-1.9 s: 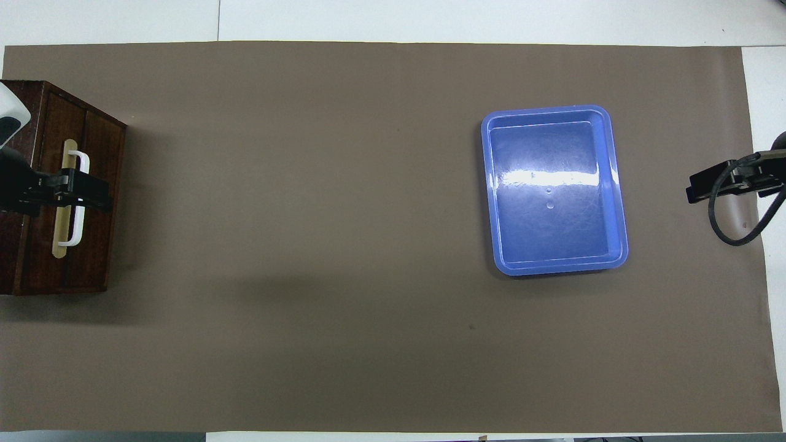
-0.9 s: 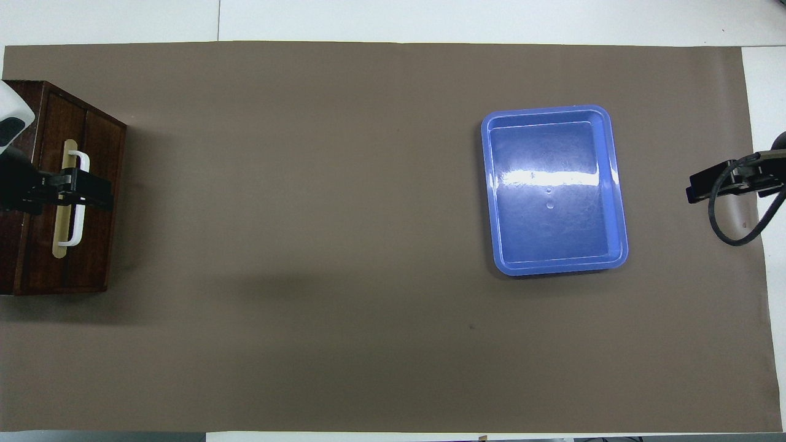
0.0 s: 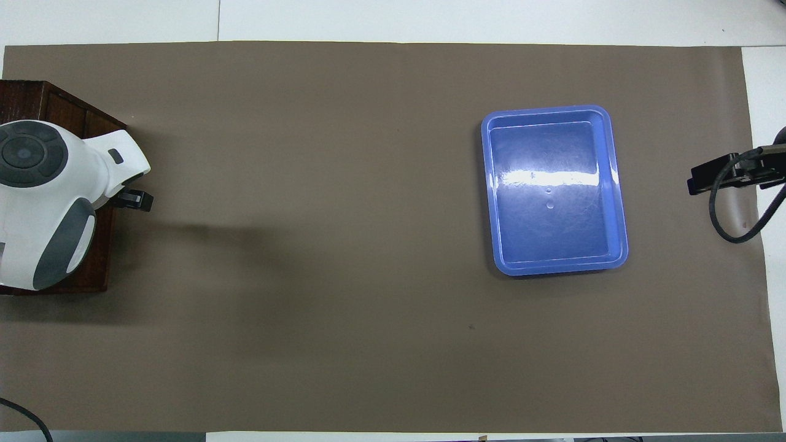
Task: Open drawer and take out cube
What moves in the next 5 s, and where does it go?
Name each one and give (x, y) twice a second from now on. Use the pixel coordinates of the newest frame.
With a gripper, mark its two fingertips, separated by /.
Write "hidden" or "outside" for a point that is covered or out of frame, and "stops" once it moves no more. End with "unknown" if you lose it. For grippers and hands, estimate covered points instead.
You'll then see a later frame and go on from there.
wooden drawer with white handle: (58, 190) (58, 190) (65, 190) (89, 192) (97, 192) stops
yellow cube: hidden hidden hidden (98, 210) (111, 210) (111, 210) (111, 210) (111, 210) (111, 210) (106, 206) (154, 190)
robot's left gripper: (134, 203)/(77, 191) (128, 204)/(72, 194) (143, 201)/(89, 190) (217, 200)/(167, 192) (226, 199)/(175, 193) (169, 150)/(110, 168) (77, 143)/(42, 192) (83, 175)/(77, 226) (99, 187)/(97, 236) (100, 194)/(100, 222) (133, 175)/(140, 206)
robot's right gripper: (760, 180)/(694, 186) (762, 180)/(695, 186) (763, 181)/(697, 186) (762, 182)/(696, 187) (762, 182)/(695, 188) (761, 183)/(695, 188) (761, 183)/(695, 188) (761, 183)/(695, 188) (759, 185)/(693, 190) (756, 192)/(690, 194) (700, 222)/(642, 197)

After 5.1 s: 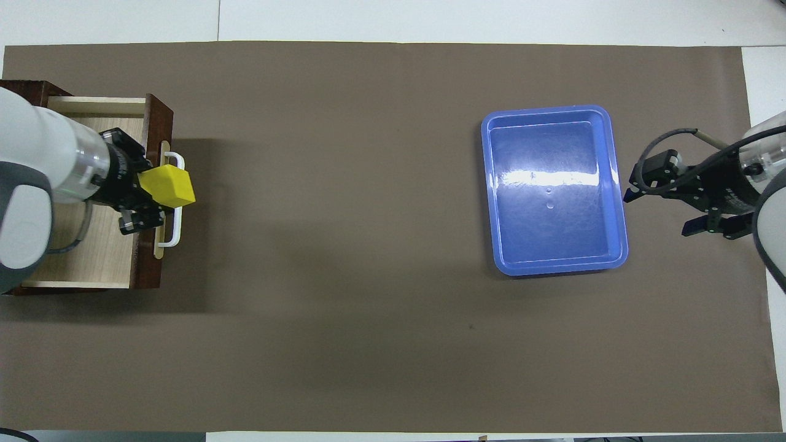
yellow cube: (167, 187) (249, 206) (307, 233) (369, 238) (378, 245) (379, 246) (379, 246) (380, 246) (380, 246) (383, 242) (430, 221)
robot's left gripper: (152, 177)/(160, 208) (266, 208)/(274, 239) (325, 227)/(334, 256) (358, 225)/(367, 254) (365, 230)/(374, 259) (366, 231)/(375, 261) (367, 233)/(375, 262) (366, 238)/(375, 267) (364, 236)/(374, 267) (280, 183)/(298, 231) (181, 154)/(194, 201)
robot's right gripper: (685, 226)/(630, 196) (553, 246)/(522, 197) (468, 257)/(447, 205) (427, 273)/(409, 223) (420, 269)/(402, 220) (408, 275)/(391, 225) (402, 279)/(384, 230) (394, 266)/(383, 235) (392, 265)/(382, 235) (393, 260)/(383, 230) (465, 206)/(459, 176)

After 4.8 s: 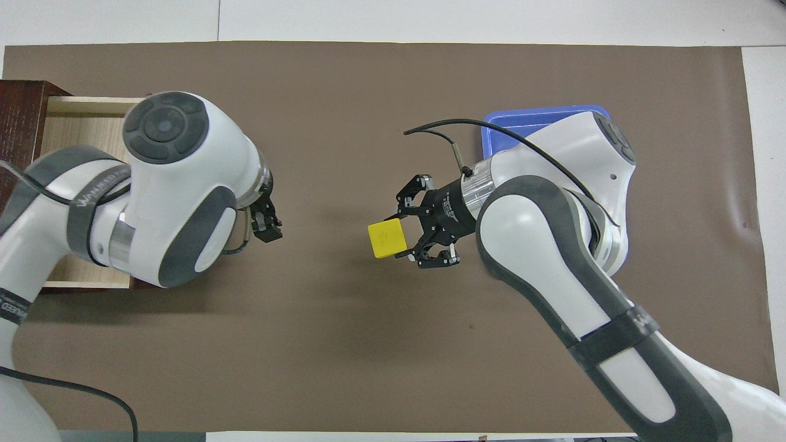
wooden drawer with white handle: (97, 192) (94, 189) (77, 188) (61, 189) stops
yellow cube: (387, 238) (496, 195) (556, 173) (555, 180) (547, 187) stops
robot's left gripper: (215, 163)/(229, 210) (156, 148)/(162, 197) (113, 147)/(109, 197) (60, 150)/(55, 201) (116, 138)/(101, 186) (91, 147)/(41, 186) (91, 187)/(26, 196) (91, 200)/(25, 204) stops
robot's right gripper: (427, 229)/(419, 198) (521, 191)/(516, 161) (560, 191)/(557, 164) (555, 194)/(553, 170) (548, 201)/(546, 176) (553, 208)/(549, 166) (572, 194)/(563, 147) (657, 182)/(614, 147) (741, 189)/(676, 186) (742, 185)/(676, 192) (751, 195)/(684, 201)

